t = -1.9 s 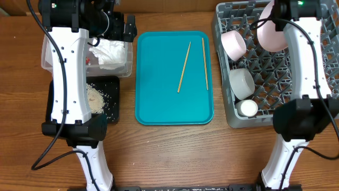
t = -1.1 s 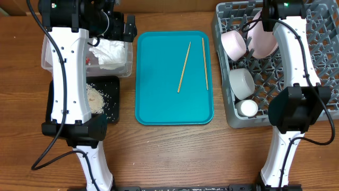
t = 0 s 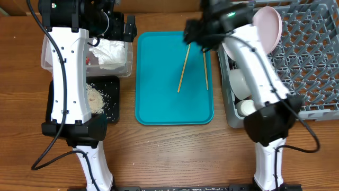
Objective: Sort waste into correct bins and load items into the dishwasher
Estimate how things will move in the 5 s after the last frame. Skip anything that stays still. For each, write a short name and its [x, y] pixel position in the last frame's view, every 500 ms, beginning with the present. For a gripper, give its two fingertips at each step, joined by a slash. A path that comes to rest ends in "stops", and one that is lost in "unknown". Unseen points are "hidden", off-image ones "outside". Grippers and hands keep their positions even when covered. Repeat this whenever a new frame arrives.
wooden chopstick: [184, 67] [184, 67] [184, 67] [185, 68] [193, 50] [223, 21] [265, 34] [263, 53] [263, 64] [262, 76] [262, 80]
robot's right gripper: [184, 39]/[201, 44] [179, 73]/[191, 76] [180, 82]/[188, 85] [180, 86]/[183, 87] [186, 80]/[186, 80] [221, 27]/[221, 27] [267, 45]/[267, 45] [271, 83]/[271, 83] [268, 90]/[280, 89] [230, 44]/[240, 45] [201, 65]/[212, 64]

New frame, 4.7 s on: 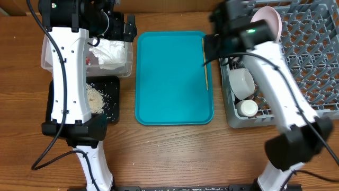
wooden chopstick: [205, 64] [205, 64] [205, 64] [205, 64] [206, 55] [206, 46] [225, 44] [272, 52] [267, 75] [259, 88] [259, 89]
robot's right gripper: [204, 51]/[214, 50] [201, 70]/[212, 69] [199, 71]/[211, 68] [197, 73]/[208, 71] [198, 77]/[204, 76] [203, 81]/[203, 81] [236, 53]/[236, 53] [272, 75]/[272, 75] [269, 93]/[276, 91] [261, 83]/[283, 80] [253, 59]/[285, 54]

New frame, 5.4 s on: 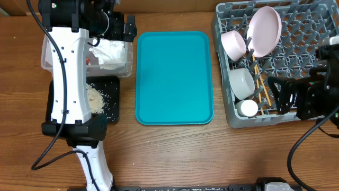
robot's left gripper: [108, 31]/[136, 33] [108, 31]/[136, 33] [108, 31]/[136, 33] [108, 31]/[136, 33] [108, 31]/[136, 33] [108, 31]/[136, 33] [106, 18]/[135, 20] [89, 23]/[125, 31] [93, 91]/[124, 98] [94, 107]/[124, 111] [97, 110]/[126, 115]
robot's right gripper: [269, 80]/[309, 71] [270, 61]/[312, 52] [251, 94]/[283, 87] [243, 108]/[270, 103] [246, 108]/[273, 105] stops

